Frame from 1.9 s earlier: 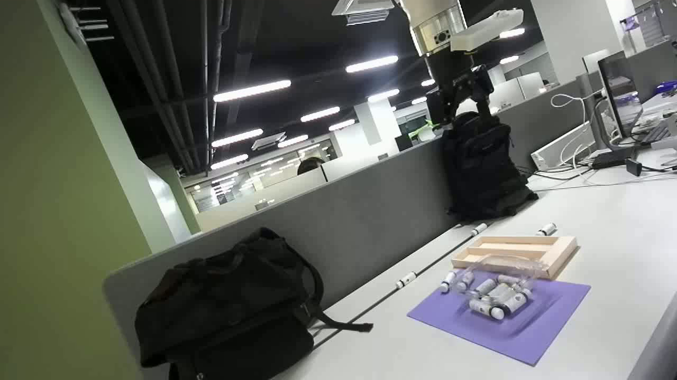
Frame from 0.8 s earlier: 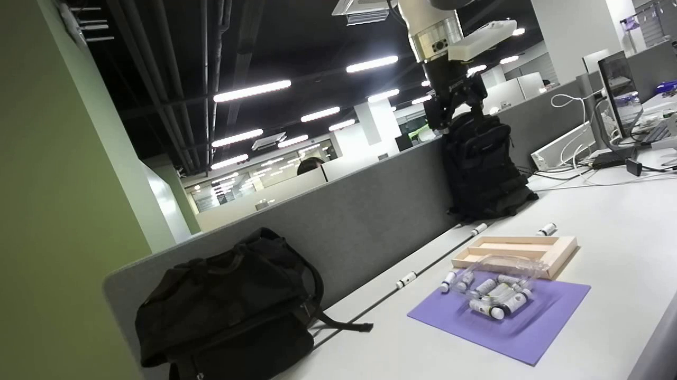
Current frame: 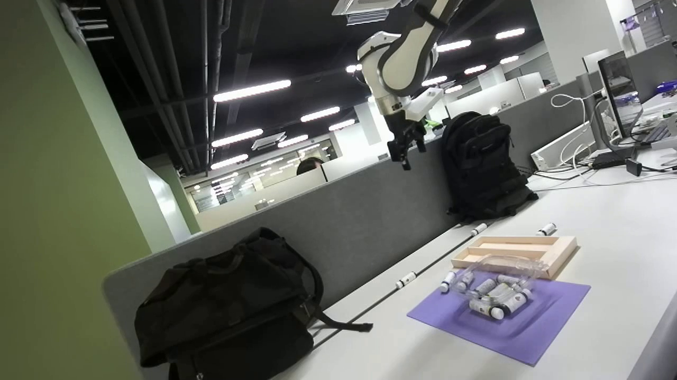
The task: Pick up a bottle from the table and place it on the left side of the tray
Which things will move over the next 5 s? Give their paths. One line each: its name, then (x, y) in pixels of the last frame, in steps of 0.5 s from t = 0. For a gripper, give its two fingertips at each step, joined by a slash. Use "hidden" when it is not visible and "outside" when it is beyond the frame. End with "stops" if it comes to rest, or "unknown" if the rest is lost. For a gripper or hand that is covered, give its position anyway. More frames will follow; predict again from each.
gripper: (421, 152)/(407, 168) (414, 157)/(401, 173) (413, 156)/(400, 173) (397, 177)/(390, 191) (383, 214)/(386, 225) (383, 227)/(391, 236) (388, 226)/(399, 234) (408, 230)/(422, 234) (408, 239)/(424, 244) (412, 263)/(431, 267) (408, 273)/(428, 278)

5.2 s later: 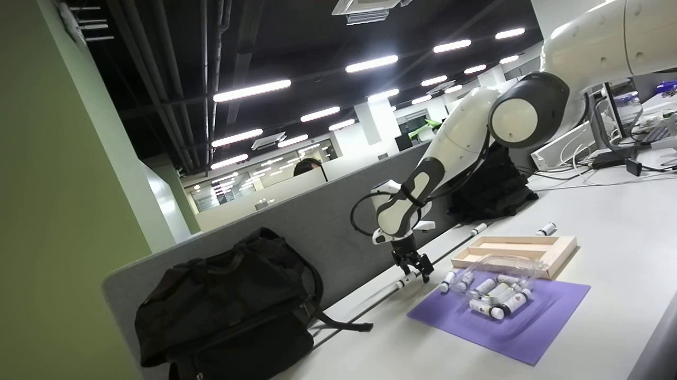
small white-capped bottle: (406, 280) (406, 280) (414, 262) (423, 243) (440, 238) (458, 249) (461, 254) (462, 254) (465, 255) (463, 255) (457, 253)
gripper: (409, 276)/(427, 282) (410, 276)/(419, 279) (420, 271)/(427, 273) (420, 227)/(425, 227) (449, 238)/(454, 239) (462, 242)/(468, 242) (471, 256)/(477, 256) (464, 256)/(472, 257) (463, 249)/(477, 247) (444, 229)/(459, 227) (442, 251)/(448, 251)

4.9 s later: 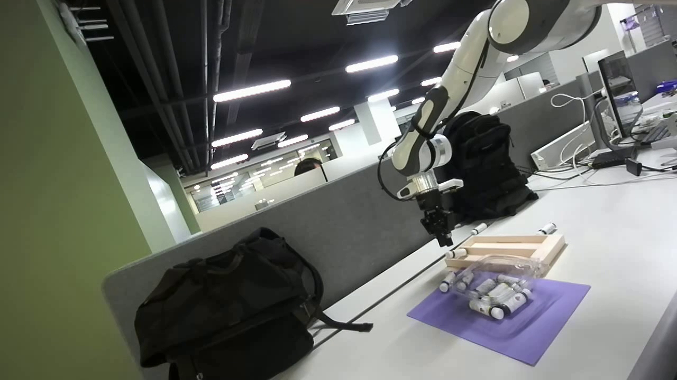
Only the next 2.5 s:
gripper: (442, 245)/(451, 244) (441, 258)/(444, 258) (437, 257)/(440, 258) (448, 256)/(451, 257) (449, 249)/(451, 249) unknown

